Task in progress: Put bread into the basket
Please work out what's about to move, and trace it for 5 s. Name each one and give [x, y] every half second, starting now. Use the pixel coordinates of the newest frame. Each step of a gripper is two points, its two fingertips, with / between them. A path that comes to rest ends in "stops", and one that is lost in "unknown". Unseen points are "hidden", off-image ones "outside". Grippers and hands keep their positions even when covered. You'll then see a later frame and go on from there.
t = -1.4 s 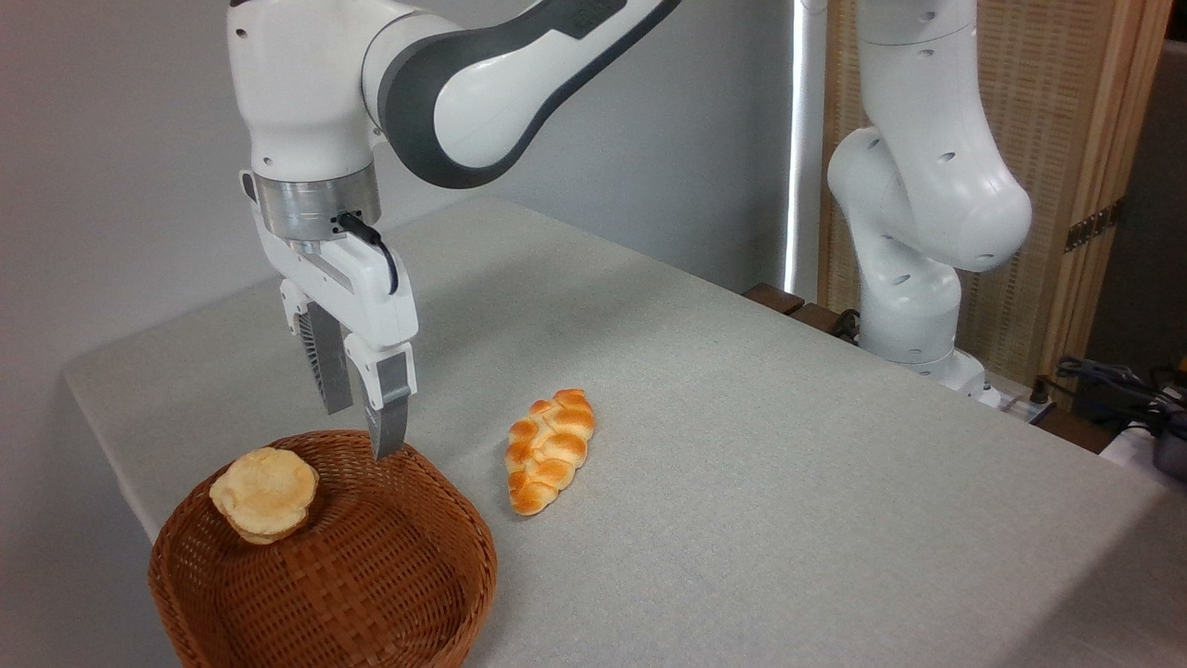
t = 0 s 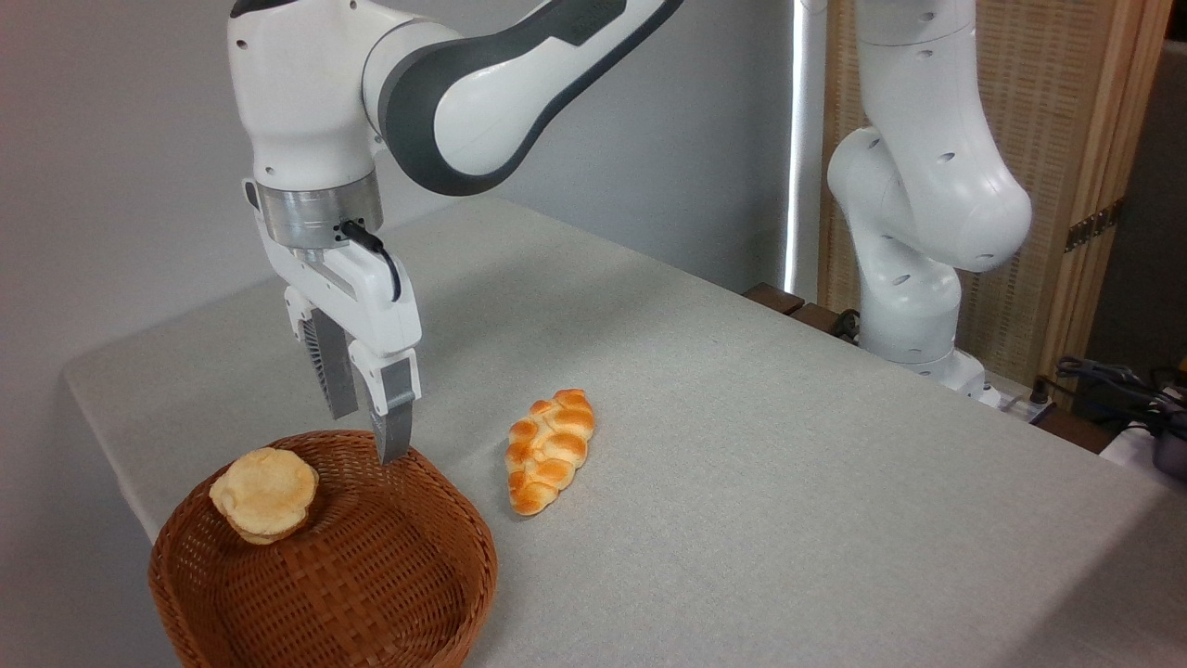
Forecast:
braided golden bread loaf: [549, 449] [549, 449] [549, 449] [549, 449] [549, 449] [543, 448] [540, 451] [539, 452] [538, 451] [487, 432] [422, 409]
robot gripper: [345, 414]/[393, 462] [355, 413]/[404, 459] [393, 406]/[443, 448] [474, 402]/[535, 436] [512, 425]/[582, 448] [504, 435]/[575, 457] [500, 440]/[570, 463] [500, 442]/[564, 464] [502, 442]/[556, 461] [454, 419]/[507, 442] [394, 392]/[447, 420]

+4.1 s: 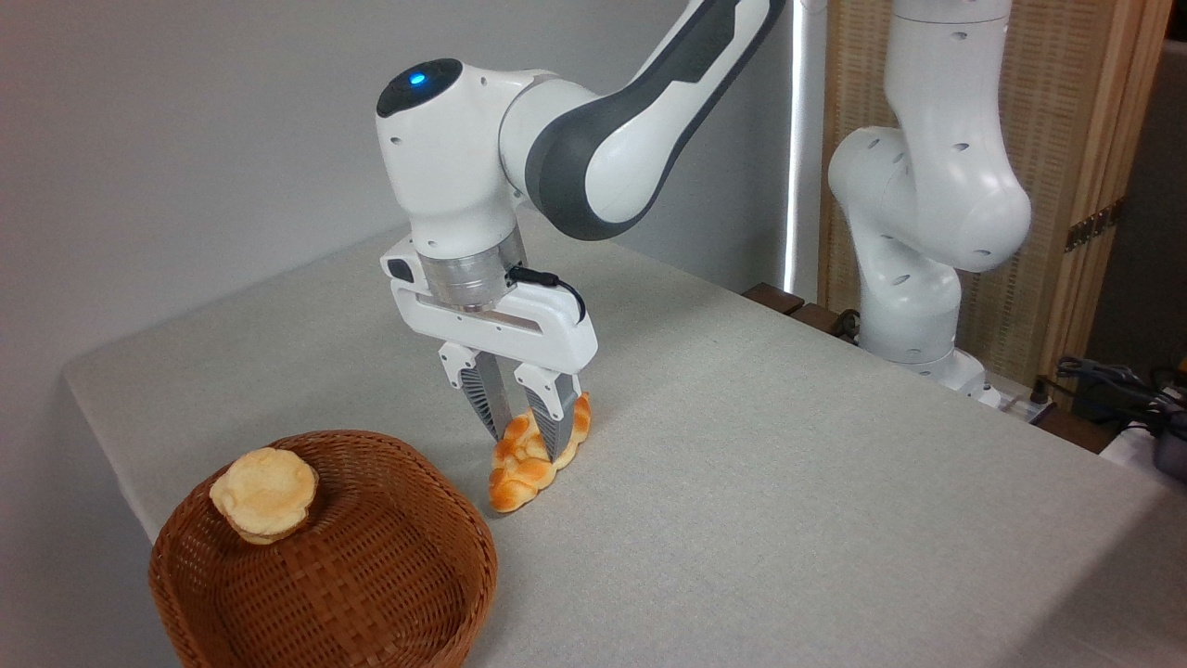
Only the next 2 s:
braided golden bread loaf: [538, 451] [474, 428] [410, 405] [372, 446] [351, 530]
robot gripper: [503, 442]/[555, 460] [442, 414]/[495, 438] [382, 386]/[436, 415] [327, 389]/[387, 428] [276, 412]/[346, 463]

